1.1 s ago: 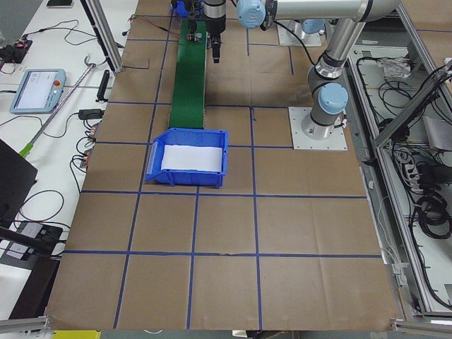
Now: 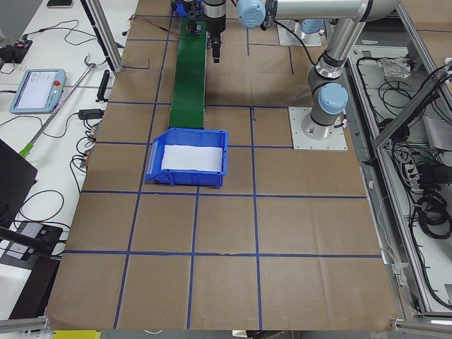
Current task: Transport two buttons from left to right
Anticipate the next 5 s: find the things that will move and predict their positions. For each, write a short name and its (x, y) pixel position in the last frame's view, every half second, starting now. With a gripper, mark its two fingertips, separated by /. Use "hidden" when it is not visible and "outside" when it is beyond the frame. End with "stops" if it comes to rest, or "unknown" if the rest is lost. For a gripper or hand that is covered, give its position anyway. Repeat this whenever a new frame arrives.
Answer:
robot's right gripper: (194, 33)/(195, 28) outside outside outside (192, 1)/outside (193, 4)/outside outside outside outside outside outside

